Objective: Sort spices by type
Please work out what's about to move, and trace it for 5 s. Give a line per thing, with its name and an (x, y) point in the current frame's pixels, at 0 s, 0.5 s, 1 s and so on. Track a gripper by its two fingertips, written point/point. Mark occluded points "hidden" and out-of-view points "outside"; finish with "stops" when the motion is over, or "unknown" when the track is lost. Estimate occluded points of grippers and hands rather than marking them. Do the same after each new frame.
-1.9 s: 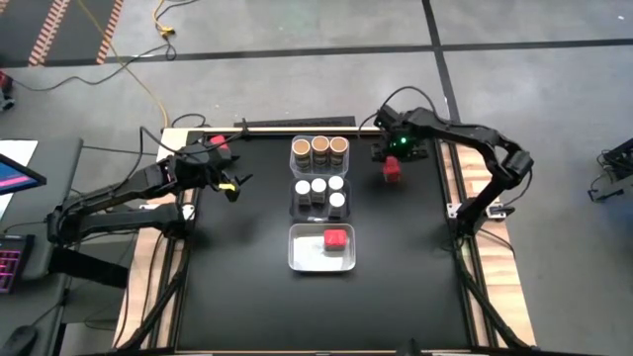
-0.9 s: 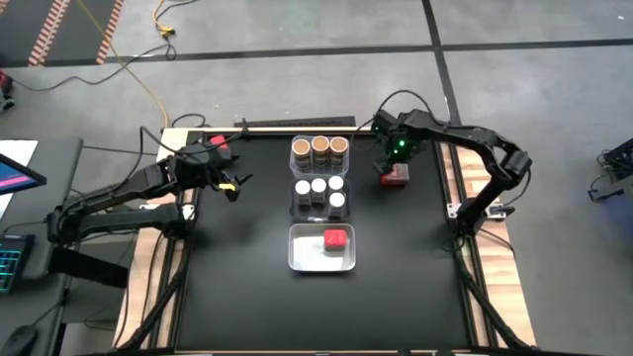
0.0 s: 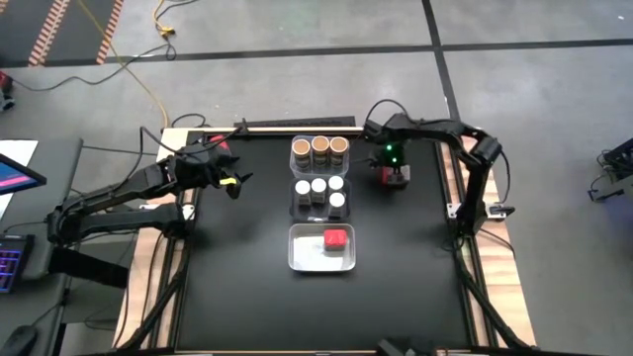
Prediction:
red-lidded spice container: (396, 175) (397, 176) (392, 151) (371, 147) (356, 142) (351, 136) (347, 130) (348, 129) (347, 126) (347, 123) (344, 119)
robot's left gripper: (241, 158)/(253, 172) (241, 158)/(253, 172) (241, 158)/(253, 172) (274, 155)/(278, 172) (311, 150)/(308, 166) (335, 148)/(326, 159) (334, 131)/(323, 140) (341, 133)/(332, 141) (347, 140)/(331, 150) (351, 129)/(337, 138) (352, 127)/(340, 132)
robot's right gripper: (395, 185)/(397, 169) (394, 186)/(397, 172) (386, 170)/(392, 157) (369, 153)/(368, 136) (341, 162)/(331, 144) (338, 154)/(325, 137) (345, 140)/(333, 123) (346, 141)/(334, 123) (349, 145)/(335, 128) (345, 133)/(333, 115) (342, 126)/(332, 107)

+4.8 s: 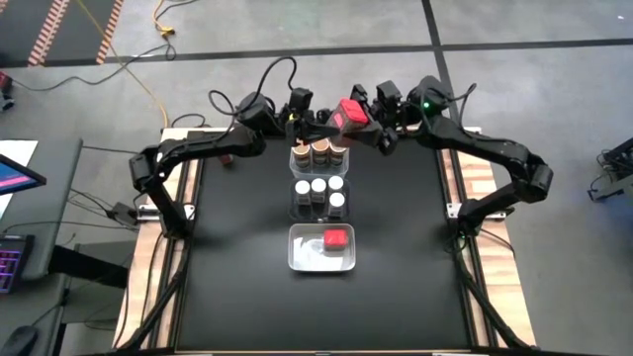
red-lidded spice container: (346, 122) (342, 115) (339, 110) (340, 114) (342, 118) (337, 124) (334, 130) (321, 169) (309, 208) stops
robot's left gripper: (352, 128)/(339, 135) (352, 127)/(341, 131) (351, 126)/(343, 129) (351, 131)/(342, 134) (350, 135)/(341, 140) (348, 136)/(338, 142) (347, 135)/(340, 140) (346, 152)/(339, 162) (344, 153)/(341, 159) (310, 137)/(310, 146) (261, 152)/(265, 160)
robot's right gripper: (343, 128)/(332, 111) (342, 120)/(332, 100) (344, 121)/(333, 102) (346, 127)/(334, 109) (350, 129)/(338, 111) (349, 135)/(339, 116) (357, 127)/(349, 111) (357, 129)/(356, 118) (373, 144)/(382, 134) (360, 179)/(365, 161) (323, 188)/(323, 166)

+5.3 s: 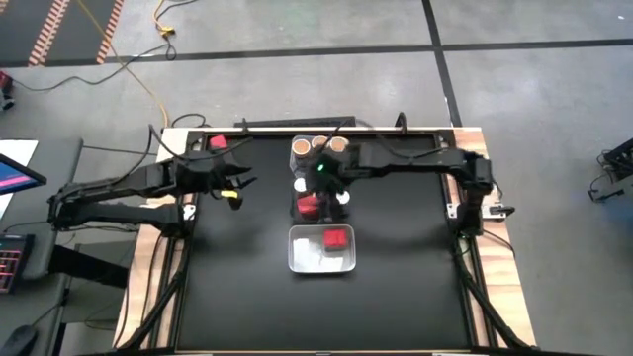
robot's right gripper: (313, 207)/(310, 186) (309, 217)/(305, 198) (309, 211)/(307, 192) (308, 215)/(307, 196) (306, 220)/(305, 201) (305, 214)/(305, 195) (307, 217)/(306, 198) (306, 215)/(307, 199) (306, 214)/(307, 200) (306, 214)/(307, 200) (301, 209)/(302, 194)

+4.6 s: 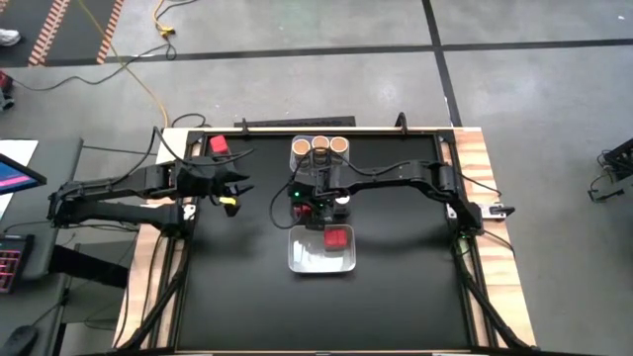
red-lidded spice container: (306, 211) (308, 211) (310, 212) (316, 225) (308, 239) stops
robot's right gripper: (307, 215)/(308, 201) (304, 209)/(306, 194) (325, 216)/(327, 199) (317, 233)/(319, 216) (312, 245)/(313, 228) (311, 245)/(312, 229) (311, 244)/(312, 227) (308, 244)/(310, 228) stops

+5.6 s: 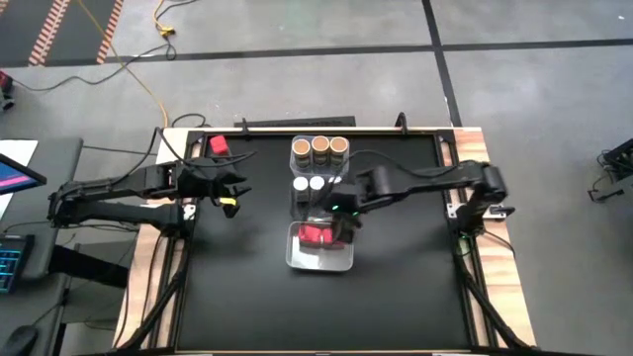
robot's left gripper: (248, 180)/(251, 188) (248, 180)/(252, 187) (241, 159)/(247, 164) (247, 148)/(252, 154) (243, 150)/(248, 157) (240, 152)/(247, 155) (247, 141)/(255, 142) (250, 136)/(258, 136) (249, 134)/(261, 135) (248, 124)/(266, 124) (226, 120)/(244, 115)
robot's right gripper: (329, 228)/(334, 203) (360, 229)/(369, 209) (364, 222)/(375, 205) (363, 209)/(376, 195) (363, 198)/(377, 187) (367, 200)/(382, 187) (371, 199)/(380, 179) (379, 190)/(390, 171) (381, 191)/(392, 172) (382, 185)/(395, 169) (383, 179)/(398, 164)

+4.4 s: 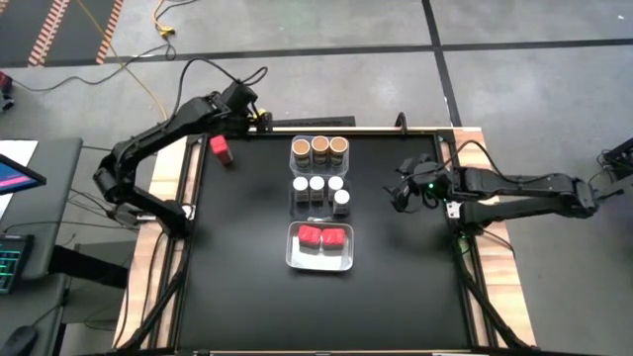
robot's left gripper: (247, 126)/(265, 125) (234, 118)/(251, 115) (216, 134)/(234, 129) (211, 135)/(228, 131) (211, 138)/(227, 132) (210, 143)/(227, 136) (212, 148)/(228, 141) (214, 148)/(230, 141) (214, 151)/(230, 145) stops

